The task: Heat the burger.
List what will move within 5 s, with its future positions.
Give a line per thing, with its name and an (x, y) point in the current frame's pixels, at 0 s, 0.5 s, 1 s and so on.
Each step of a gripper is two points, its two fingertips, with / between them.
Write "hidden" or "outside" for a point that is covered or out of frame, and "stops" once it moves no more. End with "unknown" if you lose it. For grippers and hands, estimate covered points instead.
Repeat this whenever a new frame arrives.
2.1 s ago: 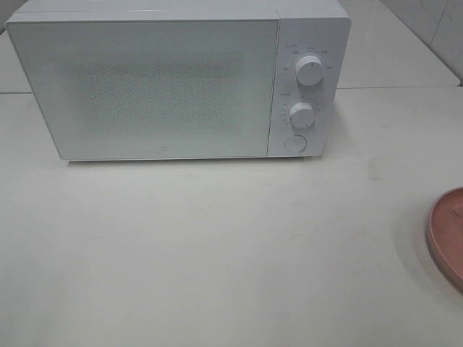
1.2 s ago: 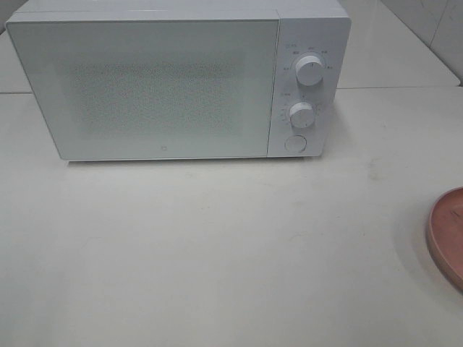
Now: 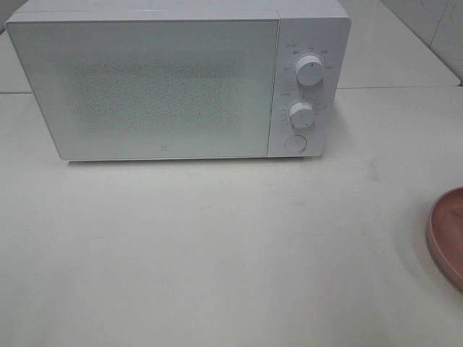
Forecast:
black robot gripper: outside (425, 87)/(430, 84) (394, 84)/(401, 80) (378, 111)/(386, 106) (340, 124)/(347, 120) (313, 152)/(319, 148) (322, 146)/(328, 142) (332, 140)/(336, 135) (335, 152)/(340, 147) (327, 167)/(331, 161) (314, 167)/(316, 162)

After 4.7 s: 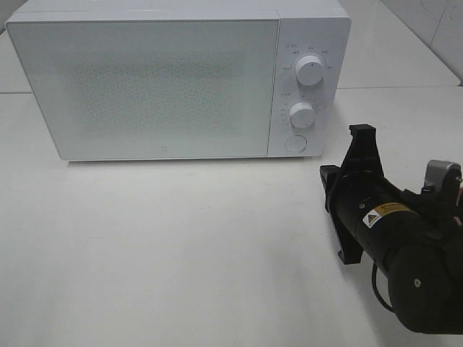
white microwave door: (153, 90) (153, 90) (153, 90) (153, 90) (153, 90) (153, 90) (137, 115) (116, 144) (101, 155) stops
black robot gripper: (322, 173)/(325, 168) (309, 163)/(311, 158) (298, 153)/(299, 148) (296, 145)/(298, 140) (294, 146)/(296, 140) (292, 146)/(294, 141) (292, 145)/(293, 140) (292, 145)/(293, 140) (290, 144)/(292, 139) (287, 149)/(290, 144) (287, 168)/(291, 163)

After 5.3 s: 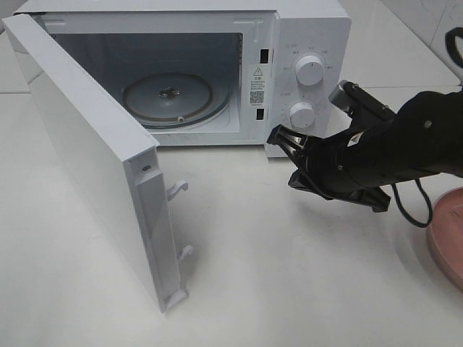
black robot gripper: (290, 183)/(295, 176) (338, 215)/(349, 214) (402, 227)/(417, 222) (429, 236)/(455, 228) (425, 248)/(459, 235) (415, 260)/(457, 243) (407, 270)/(455, 250) (416, 268)/(457, 253) (440, 269)/(456, 258) (456, 268)/(462, 258) (462, 258)/(462, 248)

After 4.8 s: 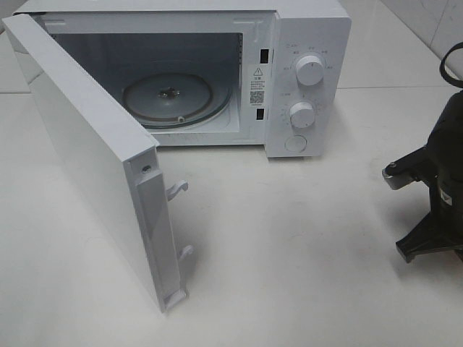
pink plate: hidden hidden hidden (462, 185) (456, 187) (422, 189) (394, 192) (363, 192) (338, 192) (311, 190) (298, 188)
burger: hidden hidden hidden hidden (462, 151) (417, 154) (385, 156) (345, 156) (313, 158) (281, 157) (266, 157)
black robot gripper: (462, 263)/(462, 253) (462, 249)/(462, 239) (462, 226)/(462, 215) (462, 220)/(462, 208) (443, 223)/(447, 209) (423, 223)/(426, 208) (405, 223)/(407, 207) (381, 223)/(383, 206) (365, 221)/(367, 205) (343, 218)/(345, 202) (335, 215)/(337, 200)

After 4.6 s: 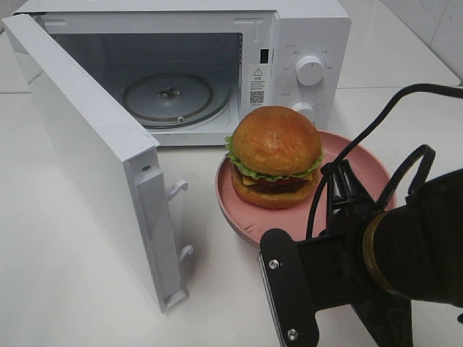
pink plate: (305, 189) (296, 188) (286, 187) (279, 184) (274, 179) (269, 167) (260, 148) (241, 137) (223, 135) (208, 132) (191, 125)
burger: (274, 157) (264, 157) (254, 157) (246, 156) (243, 153) (239, 143) (231, 123) (213, 113) (194, 112) (181, 111) (165, 104)
black robot gripper: (339, 217)/(341, 201) (334, 215)/(336, 199) (329, 213)/(331, 198) (326, 209)/(329, 194) (327, 202)/(330, 188) (325, 189)/(329, 174) (316, 166)/(319, 153) (293, 153)/(296, 140) (265, 148)/(269, 136) (244, 144)/(247, 131) (221, 137)/(224, 125)

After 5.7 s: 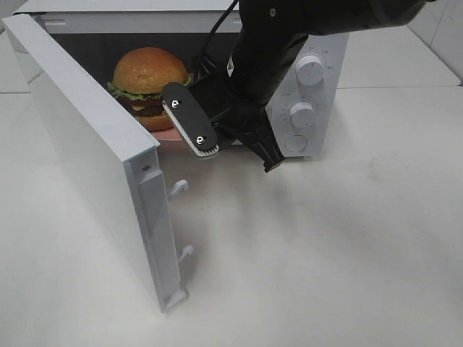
pink plate: (174, 108) (171, 107) (168, 99) (169, 97) (170, 94) (169, 93) stops
burger: (149, 89) (148, 86) (148, 74) (149, 73) stops
black robot gripper: (198, 120)/(200, 108) (188, 120)/(191, 109) (178, 113)/(180, 103) (176, 112)/(178, 102) (174, 111)/(176, 100) (175, 115)/(176, 100) (177, 119)/(177, 99) (178, 123)/(177, 98) (199, 128)/(199, 89) (221, 132)/(221, 80) (234, 135)/(234, 74)

